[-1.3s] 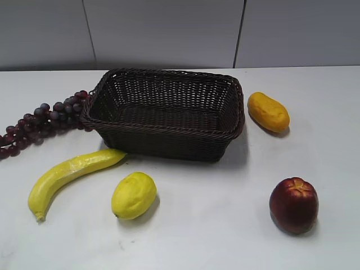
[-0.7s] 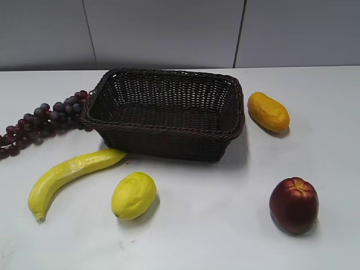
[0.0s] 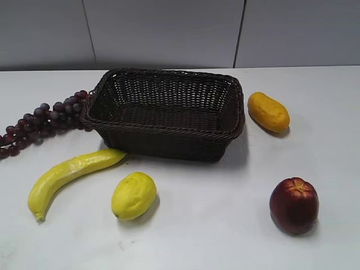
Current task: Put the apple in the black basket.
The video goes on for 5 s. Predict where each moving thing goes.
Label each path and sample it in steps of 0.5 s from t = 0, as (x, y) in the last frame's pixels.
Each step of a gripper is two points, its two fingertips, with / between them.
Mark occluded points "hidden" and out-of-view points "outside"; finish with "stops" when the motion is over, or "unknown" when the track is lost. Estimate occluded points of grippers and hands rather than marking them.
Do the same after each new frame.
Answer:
dark red apple: (294, 205) (294, 205) (294, 205) (294, 205) (294, 206) (293, 206) (288, 178) (248, 70) (191, 58) (185, 95) (178, 112)
robot's right gripper: outside outside (356, 159)/outside (296, 179)/(333, 173) (284, 198)/(320, 191) (280, 209)/(314, 204) (282, 190)/(317, 183) (237, 58)/(270, 55) (170, 63)/(197, 60) (171, 108)/(194, 98) (167, 119)/(193, 108)

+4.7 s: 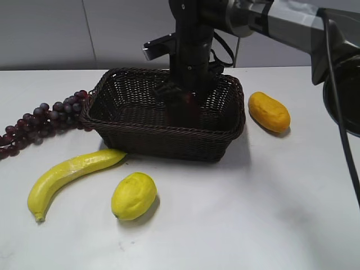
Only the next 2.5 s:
robot's right gripper: (174, 116)/(196, 105) (167, 112)/(192, 101) (253, 59)/(283, 54) outside outside outside

